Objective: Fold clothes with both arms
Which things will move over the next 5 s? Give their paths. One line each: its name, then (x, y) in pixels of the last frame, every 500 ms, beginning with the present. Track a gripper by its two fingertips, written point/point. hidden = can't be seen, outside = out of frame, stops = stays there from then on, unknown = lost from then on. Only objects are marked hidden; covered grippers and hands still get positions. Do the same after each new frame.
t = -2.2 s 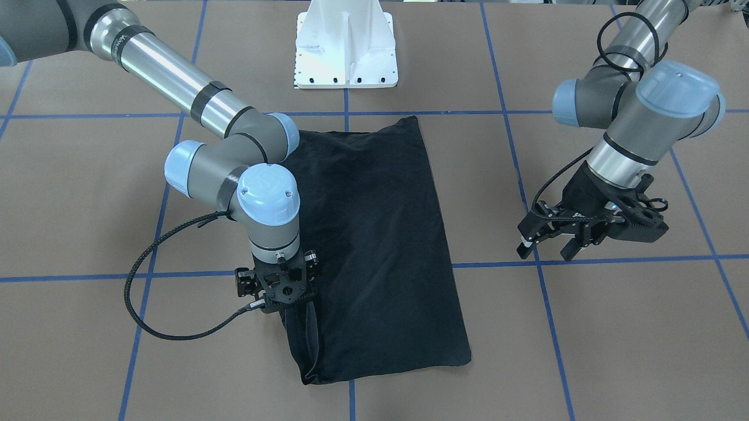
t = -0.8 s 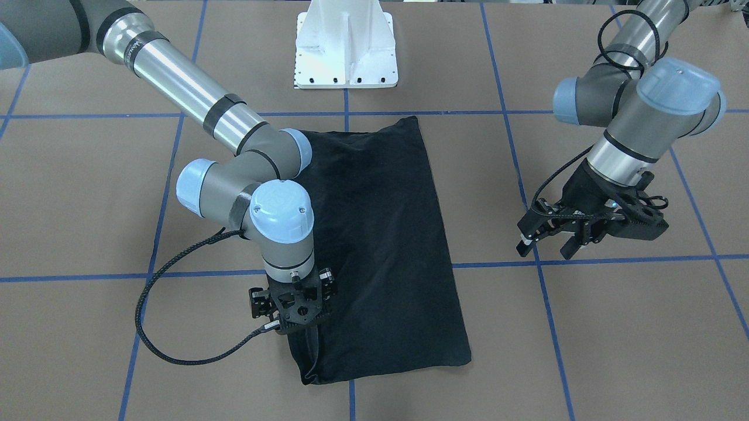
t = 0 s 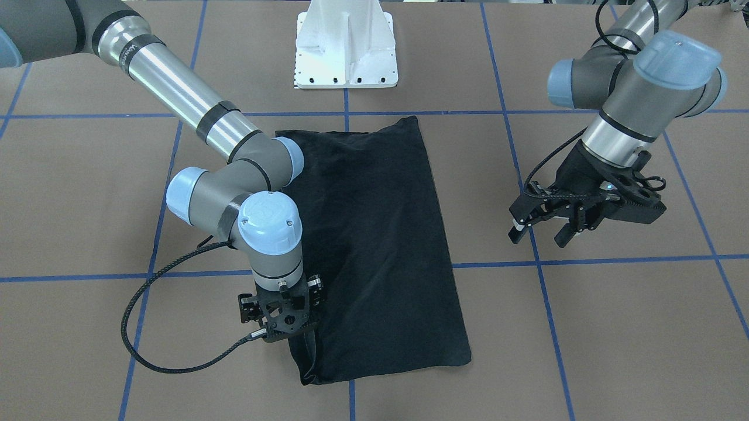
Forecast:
robot's left gripper: (556, 246)/(514, 242) (551, 244)/(508, 238) (547, 242)/(503, 234) (544, 204)/(503, 192) (533, 149)/(500, 138) (472, 123)/(446, 117) (432, 122)/(407, 120) (421, 128)/(397, 128) (417, 123)/(393, 123) stops
robot's right gripper: (311, 308)/(266, 321) (274, 319)/(228, 332) (263, 324)/(215, 338) (278, 283)/(228, 296) (272, 209)/(225, 218) (282, 151)/(240, 159) (288, 129)/(247, 137) (292, 122)/(251, 130) stops

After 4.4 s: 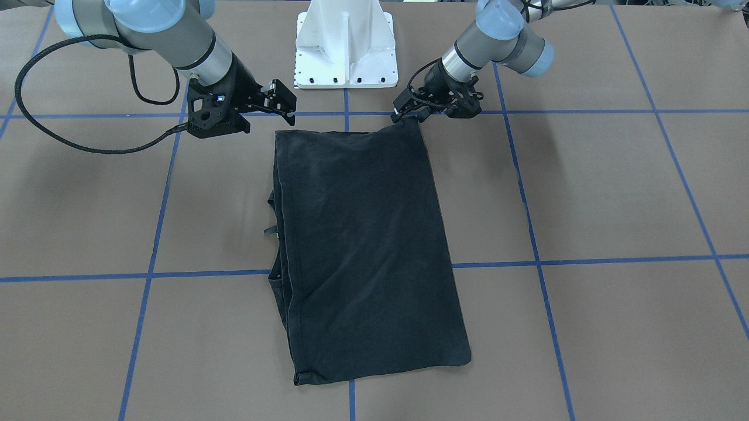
robot's left gripper: (416, 121)/(392, 121) (414, 122)/(391, 122) (409, 124)/(392, 124) (400, 124)/(398, 124) stops
robot's right gripper: (292, 122)/(251, 129) (292, 121)/(251, 129) (292, 121)/(251, 129) (288, 123)/(247, 130) (296, 127)/(256, 129) (310, 128)/(272, 129) (316, 138)/(279, 138) stops

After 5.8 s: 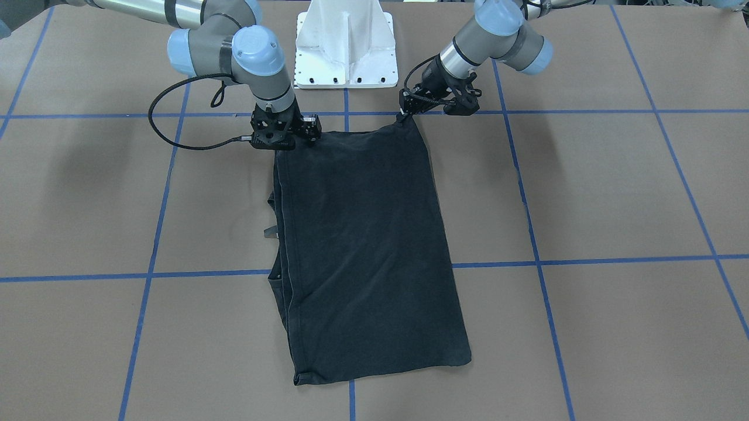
black T-shirt: (365, 254) (365, 254) (365, 254) (365, 254) (362, 249) (355, 236) (348, 217) (346, 201) (345, 195) (342, 212) (344, 230)
robot's left gripper: (399, 121)/(397, 121) (398, 121)/(397, 121) (399, 121)/(397, 121) (399, 121)/(398, 121) (399, 120)/(397, 120) (398, 113)/(397, 113) (388, 91)/(387, 91) (379, 64)/(378, 64) (391, 69)/(390, 69) (406, 107)/(404, 107) (415, 166)/(414, 166)
robot's right gripper: (310, 143)/(276, 141) (307, 144)/(279, 142) (307, 144)/(283, 143) (301, 145)/(294, 144) (301, 144)/(300, 144) (297, 128)/(296, 128) (296, 100)/(295, 100) (289, 81)/(288, 81) (282, 85)/(281, 85) (280, 137)/(279, 137) (281, 184)/(280, 184)

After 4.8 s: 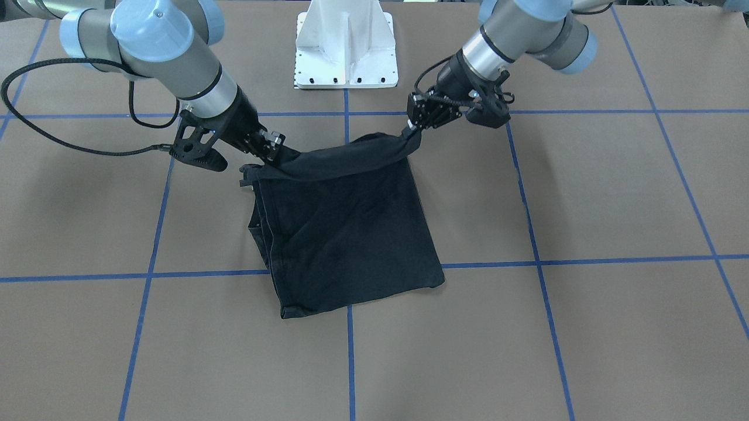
black T-shirt: (341, 223) (348, 237) (349, 243) (350, 249) (348, 253) stops
robot's left gripper: (406, 138)/(405, 138) (428, 189)/(426, 189) (427, 211)/(425, 211) (427, 222)/(426, 222) (436, 227)/(415, 229) (455, 231)/(424, 235) (492, 226)/(458, 228) (605, 251)/(560, 248) outside/(700, 265) outside outside
robot's right gripper: (275, 161)/(274, 160) (290, 215)/(289, 215) (300, 259)/(299, 258) (299, 277)/(298, 277) (315, 281)/(296, 277) (330, 275)/(289, 269) (323, 265)/(278, 264) (236, 266)/(181, 271) (75, 257)/(13, 269) outside outside

